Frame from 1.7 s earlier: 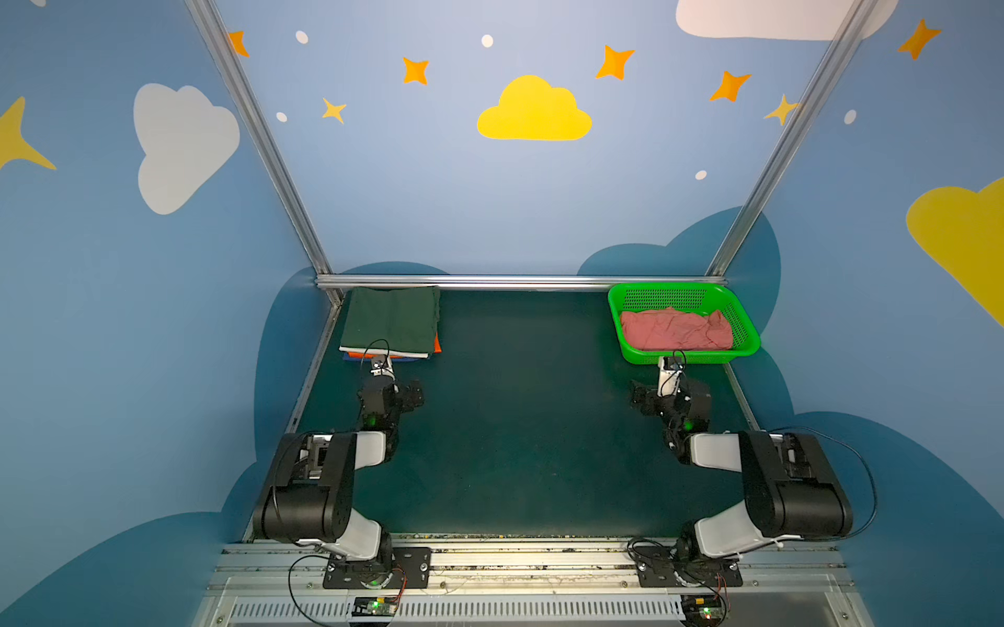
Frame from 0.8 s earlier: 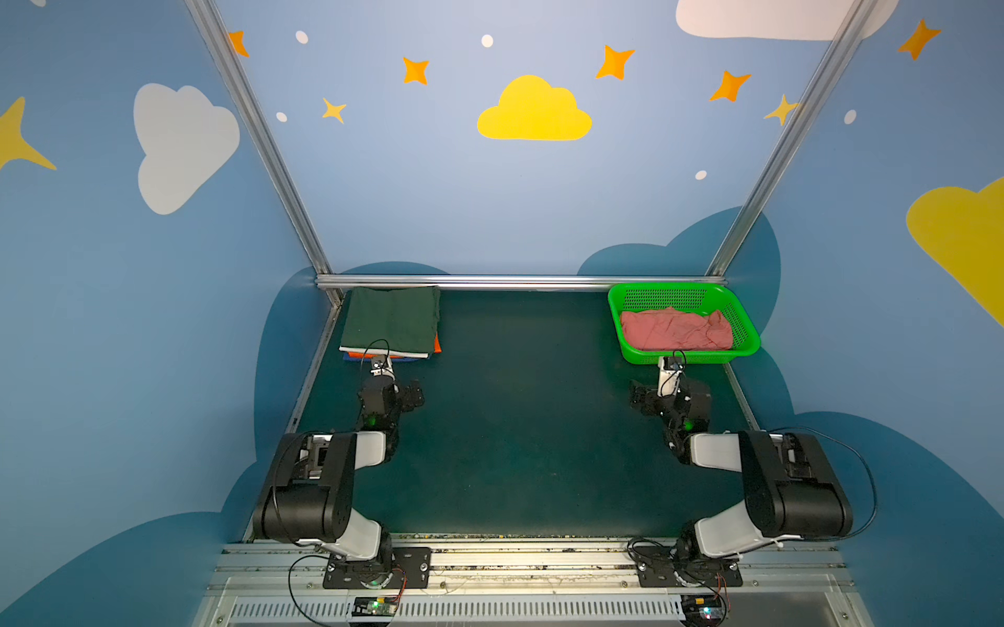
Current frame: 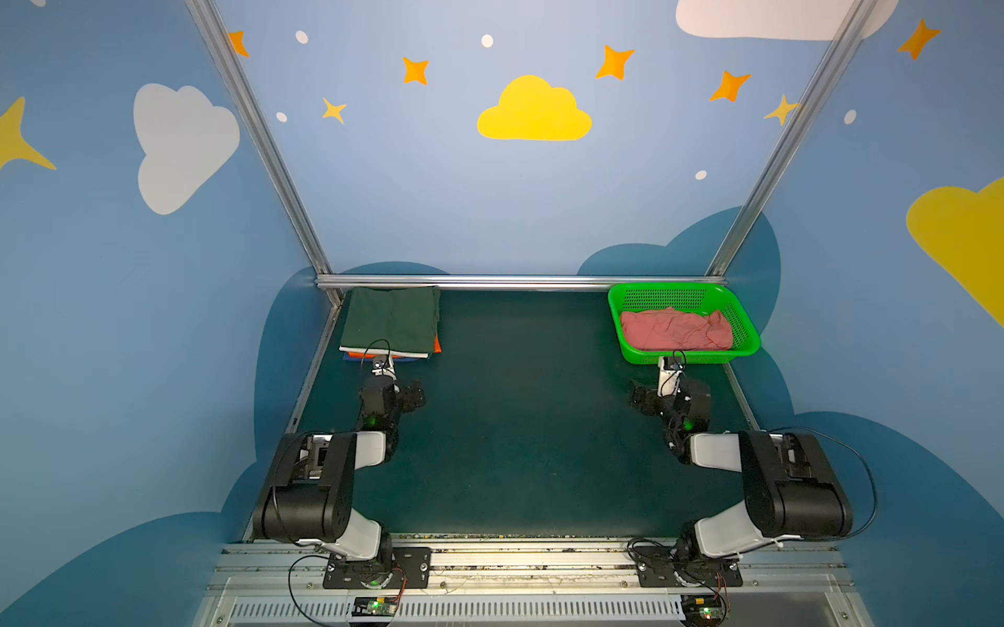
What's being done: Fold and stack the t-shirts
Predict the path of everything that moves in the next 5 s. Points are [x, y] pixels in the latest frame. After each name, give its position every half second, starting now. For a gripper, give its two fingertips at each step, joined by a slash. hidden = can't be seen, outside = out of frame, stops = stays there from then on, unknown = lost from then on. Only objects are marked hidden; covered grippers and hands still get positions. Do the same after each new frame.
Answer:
pink t-shirt: [676, 329] [676, 329] [676, 329] [676, 329] [676, 329] [676, 329] [675, 327] [675, 319] [661, 304] [599, 349] [551, 391]
left gripper: [424, 389]/[424, 398] [424, 367]/[426, 382] [424, 346]/[429, 367] [424, 355]/[429, 377] [421, 359]/[424, 382] [422, 359]/[425, 382] [422, 359]/[426, 382] [421, 345]/[426, 369] stops
right gripper: [631, 390]/[631, 401] [634, 362]/[635, 378] [638, 333]/[639, 356] [640, 298]/[640, 319] [635, 309]/[636, 327] [636, 319]/[640, 331] [649, 302]/[650, 308] [660, 281]/[660, 285] [662, 236]/[661, 241] [629, 239]/[627, 244] [589, 271]/[586, 276]

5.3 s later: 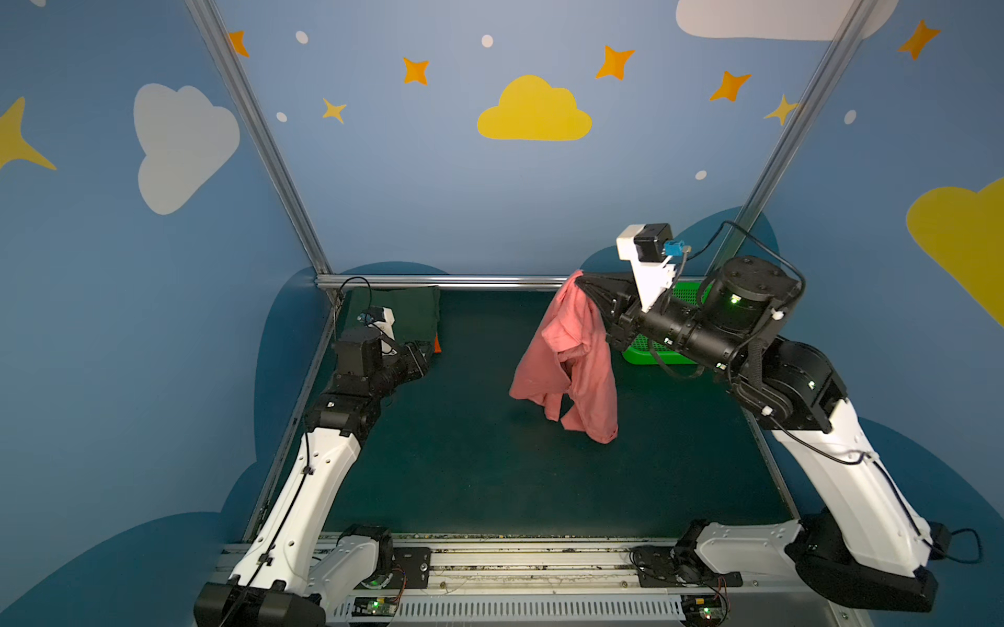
pink t-shirt: [568, 362] [537, 420] [537, 419] [537, 419] [537, 419] [537, 419] [537, 419] [537, 419] [537, 418] [537, 407] [536, 376]
left gripper: [427, 343]/[430, 367] [417, 345]/[420, 368] [413, 357]/[422, 384] [430, 420]/[427, 440] [441, 436]/[431, 458] [437, 432]/[429, 455] [436, 433]/[429, 454] [437, 437]/[432, 450] [437, 435]/[436, 439] [428, 391]/[429, 395] [410, 330]/[412, 335]
right gripper: [579, 277]/[576, 282] [482, 371]/[482, 376] [486, 370]/[504, 387] [537, 339]/[543, 357] [540, 346]/[543, 364] [542, 348]/[545, 365] [543, 349]/[546, 365] [542, 356]/[544, 367] [542, 364]/[543, 368] [552, 349]/[553, 354] [585, 320]/[586, 325]

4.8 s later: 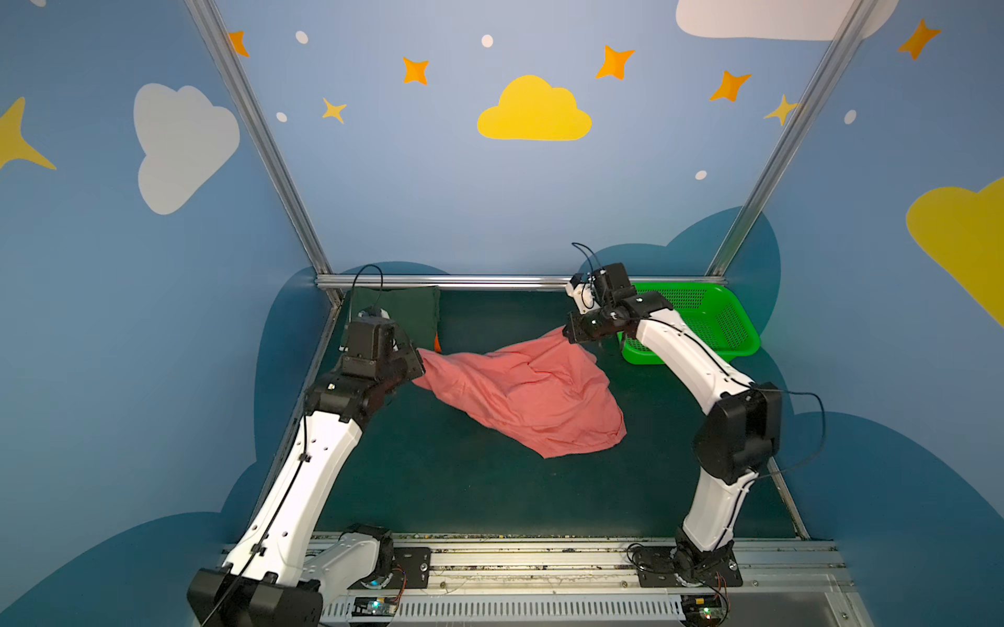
pink t-shirt: [537, 392] [535, 353] [519, 355] [529, 362] [519, 393] [509, 411] [508, 412] [508, 413] [511, 413] [522, 414] [524, 415]
left gripper: [419, 351]/[420, 356] [397, 299]/[399, 303] [398, 265]/[400, 270] [435, 239]/[436, 244] [462, 259]/[464, 264] [463, 298]/[463, 303] [458, 310]/[458, 315] [461, 313]/[461, 318] [462, 317]/[462, 322] [464, 343]/[464, 348] [459, 358]/[459, 363]
right gripper: [565, 328]/[566, 332] [616, 308]/[617, 313] [611, 329]/[611, 333] [591, 353]/[591, 358] [498, 421]/[515, 441] [517, 384]/[534, 406] [543, 345]/[546, 359] [541, 352]/[543, 362] [548, 353]/[549, 360] [538, 374]/[546, 391] [549, 383]/[554, 401]

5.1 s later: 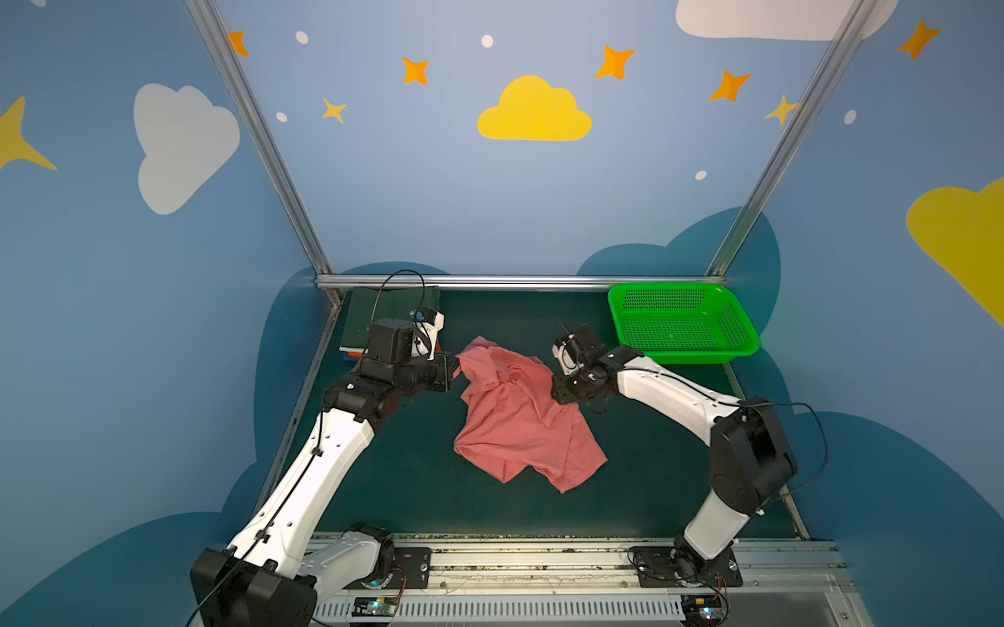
left gripper: [458, 361]/[458, 365] [458, 361]/[458, 365] [458, 361]/[458, 365] [457, 363]/[457, 367] [457, 364]/[457, 368] [463, 365]/[463, 376] [504, 396]/[498, 417] [525, 410]/[515, 432] [504, 433]/[496, 455] [506, 451]/[498, 470] [508, 458]/[500, 476]
right gripper: [552, 384]/[557, 401] [556, 388]/[562, 400] [551, 393]/[560, 401] [554, 399]/[561, 407] [558, 403]/[562, 409] [572, 388]/[573, 392] [585, 387]/[586, 392] [589, 396]/[591, 400] stops

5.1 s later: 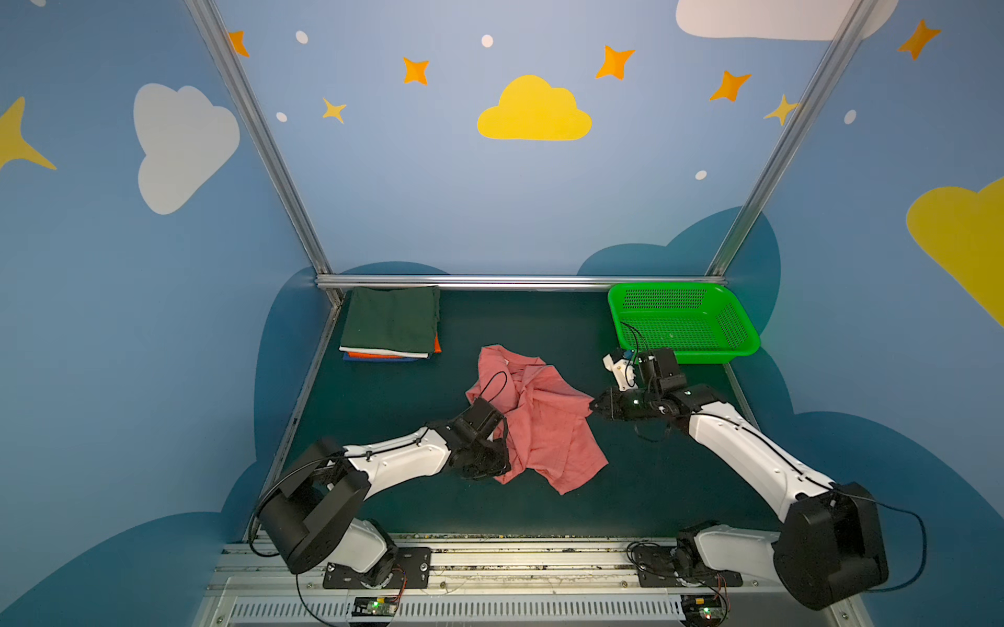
pink t-shirt: [533, 420] [533, 420] [533, 420] [533, 420] [530, 400] [525, 367] [511, 355] [497, 370] [504, 355] [515, 255] [499, 313]
left gripper: [508, 459]/[500, 477] [505, 456]/[499, 473] [508, 456]/[503, 469] [510, 458]/[507, 464] [466, 392]/[466, 397] [392, 304]/[395, 308] [342, 263]/[346, 266] [345, 268]/[349, 272] [401, 226]/[406, 229] [368, 129]/[375, 134] [302, 147]/[313, 152]
right gripper: [590, 403]/[591, 408] [590, 404]/[591, 409] [589, 406]/[590, 410] [588, 406]/[590, 411] [614, 371]/[615, 376] [658, 313]/[657, 317] [691, 283]/[688, 287] [698, 280]/[695, 284] [659, 240]/[656, 244] [690, 185]/[687, 189] [761, 228]/[754, 233]

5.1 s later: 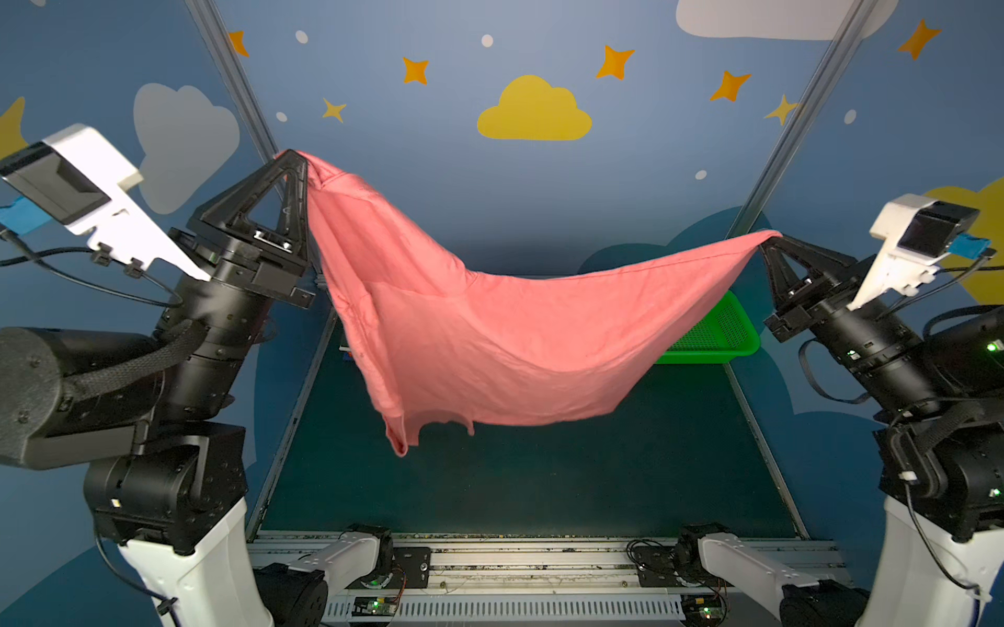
pink t-shirt: [496, 324] [498, 384] [515, 391] [518, 381] [518, 385] [518, 386] [518, 386] [517, 388] [511, 400] [519, 411] [519, 414]
left gripper: [289, 150]/[301, 155] [374, 181]/[381, 187] [463, 252]/[463, 257] [465, 248]/[467, 258] [461, 229]/[466, 248] [440, 273]/[443, 292] [441, 366]/[419, 385] [441, 378]/[413, 399] [436, 389]/[406, 411] [431, 401]/[400, 425] [445, 309]/[430, 328]
right gripper: [775, 237]/[767, 241] [693, 249]/[688, 255] [603, 288]/[603, 292] [595, 277]/[595, 285] [591, 268]/[589, 281] [591, 300]/[592, 315] [597, 369]/[599, 389] [595, 390]/[596, 410] [595, 417]/[598, 440] [606, 428]/[609, 453] [588, 393]/[593, 417]

